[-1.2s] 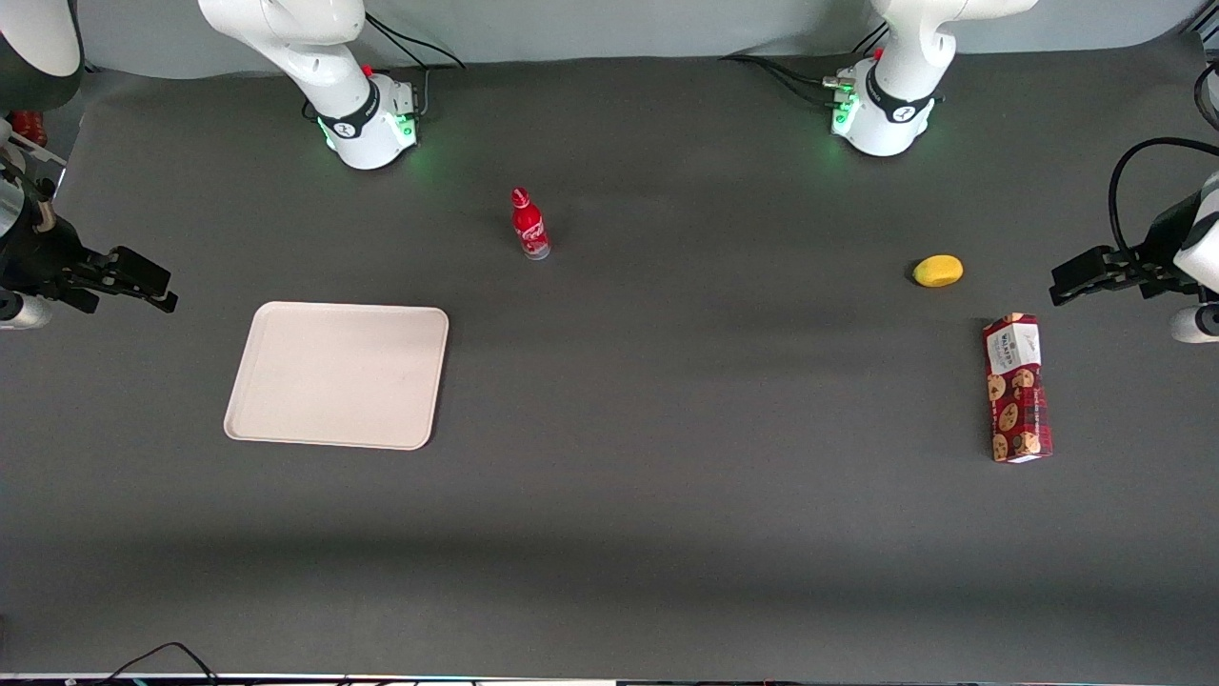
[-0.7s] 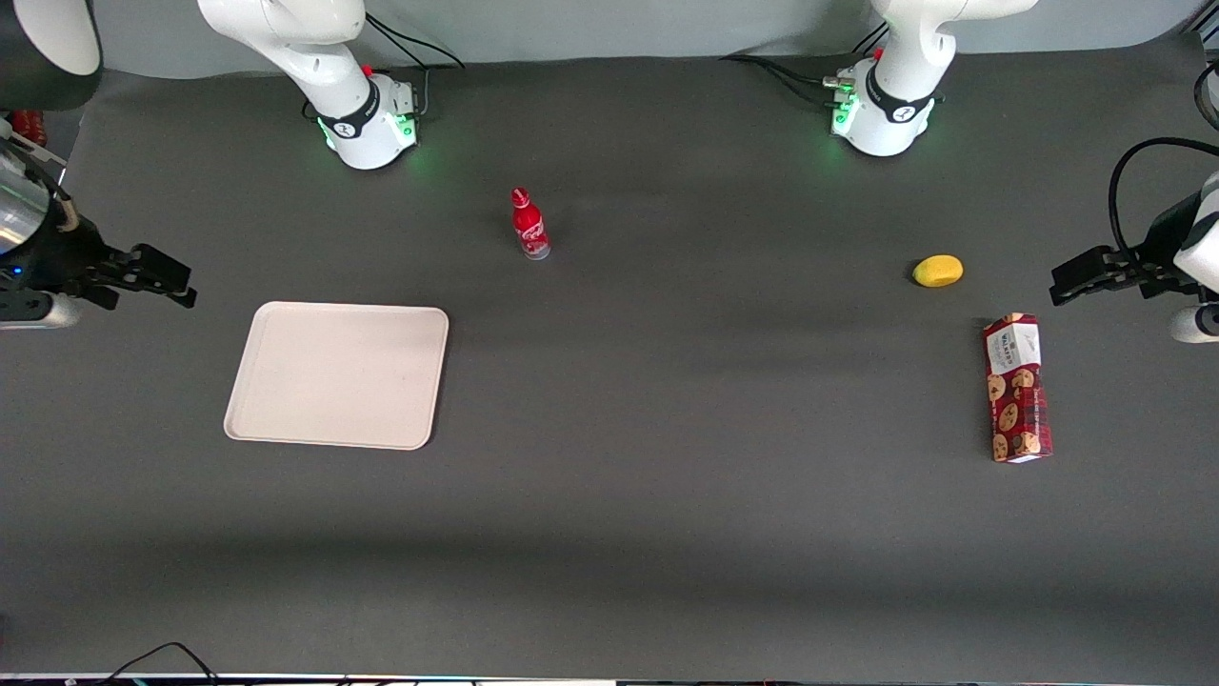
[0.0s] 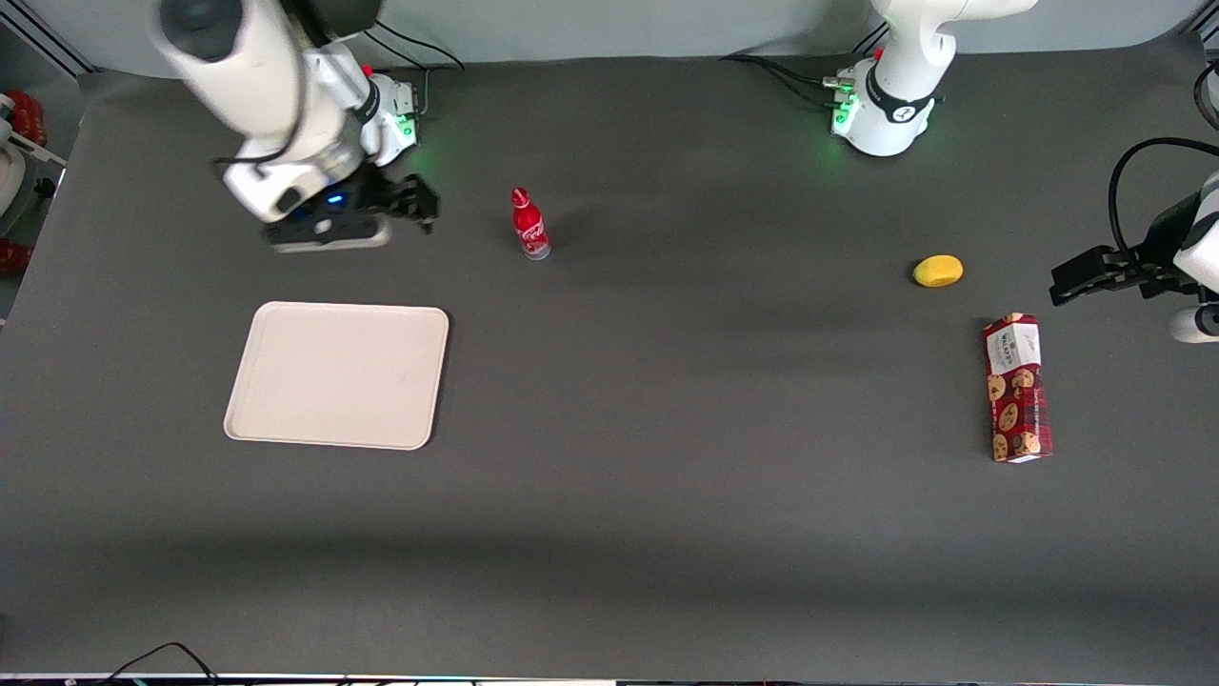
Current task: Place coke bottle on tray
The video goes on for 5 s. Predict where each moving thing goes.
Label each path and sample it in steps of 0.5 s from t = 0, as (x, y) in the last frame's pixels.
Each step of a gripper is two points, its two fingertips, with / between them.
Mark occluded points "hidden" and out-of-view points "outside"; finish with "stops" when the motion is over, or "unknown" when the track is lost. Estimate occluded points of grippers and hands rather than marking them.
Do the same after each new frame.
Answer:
red coke bottle: (530, 225) (530, 225) (530, 225) (530, 225) (530, 225) (532, 225) (534, 225) (521, 230) (444, 247) (302, 278) (218, 315)
gripper: (359, 234)/(424, 230) (450, 200)/(507, 194) (483, 199)/(536, 196) (494, 205)/(545, 202) (497, 203)/(547, 200) (510, 207)/(541, 205) (517, 208)/(535, 207) (513, 207)/(531, 206) (421, 223)/(442, 222) (250, 259)/(273, 254) (170, 302)/(192, 295)

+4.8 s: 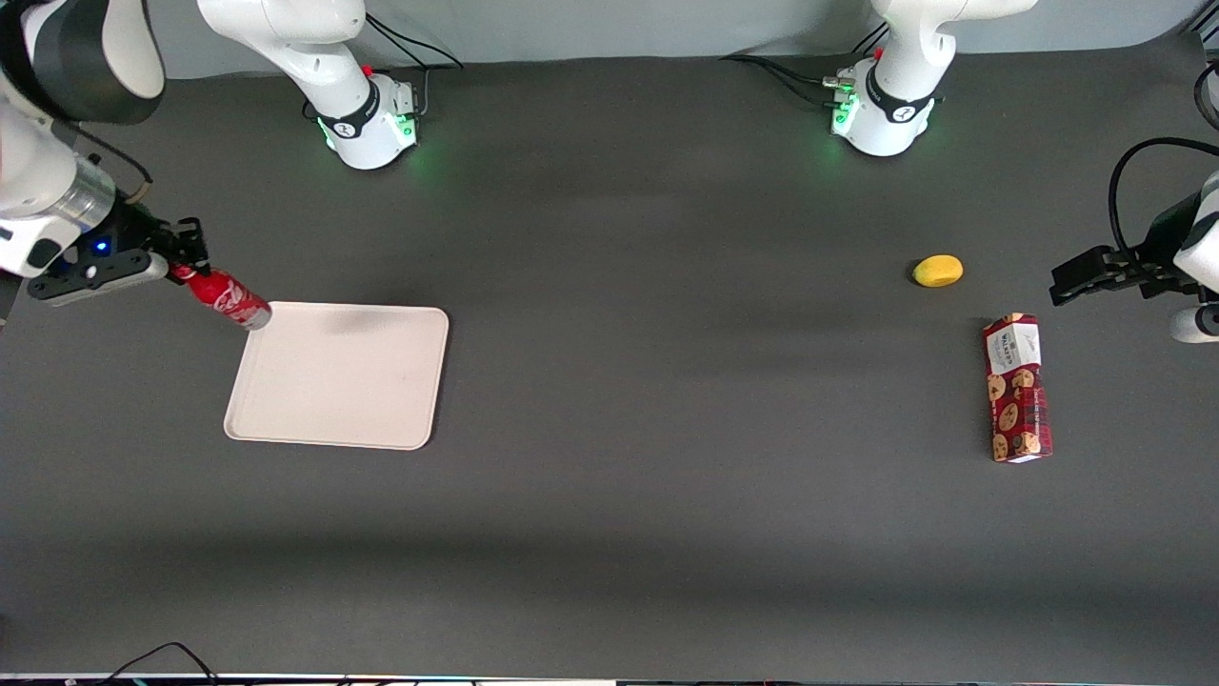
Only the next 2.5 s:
red coke bottle: (225, 295) (210, 341) (227, 358) (233, 364) stops
gripper: (185, 279)/(208, 272) (171, 326)/(191, 319) (189, 346)/(209, 339) (199, 353)/(217, 346) (189, 357)/(230, 342) (148, 359)/(208, 342)

